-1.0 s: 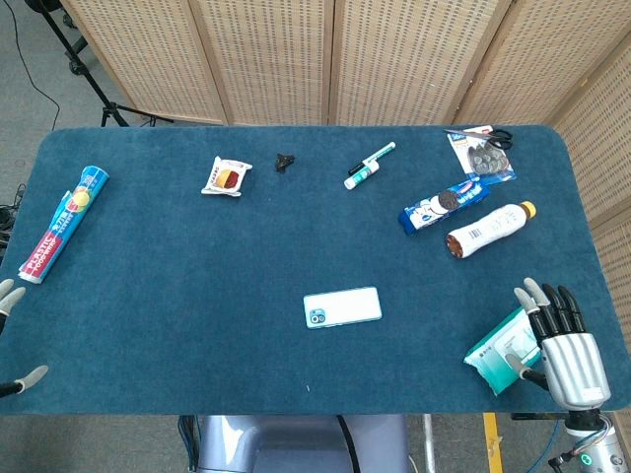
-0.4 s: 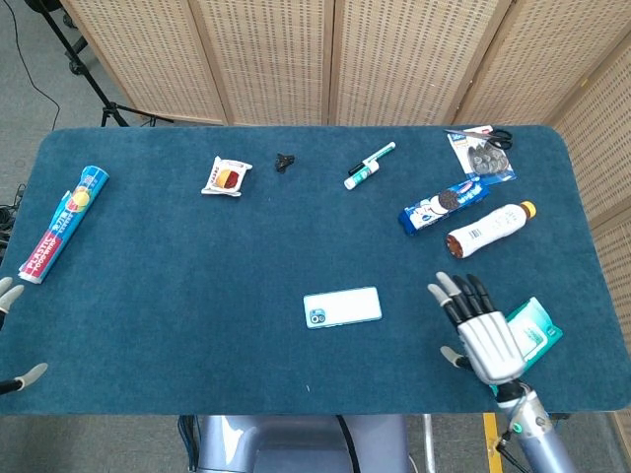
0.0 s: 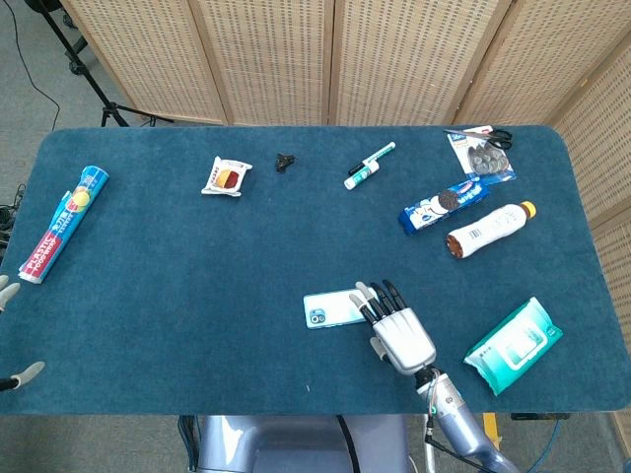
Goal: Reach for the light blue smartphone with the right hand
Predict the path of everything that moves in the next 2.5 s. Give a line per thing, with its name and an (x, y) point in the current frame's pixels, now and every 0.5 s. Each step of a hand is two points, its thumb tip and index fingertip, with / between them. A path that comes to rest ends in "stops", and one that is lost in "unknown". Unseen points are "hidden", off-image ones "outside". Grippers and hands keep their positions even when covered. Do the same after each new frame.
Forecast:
light blue smartphone: (342, 307) (342, 307) (342, 307) (341, 307) (337, 297) (334, 283)
right robot hand: (373, 341)/(351, 296) (355, 333)/(330, 296) (353, 327)/(331, 294) (349, 322)/(332, 297) (343, 309)/(330, 290) (340, 289)/(329, 270)

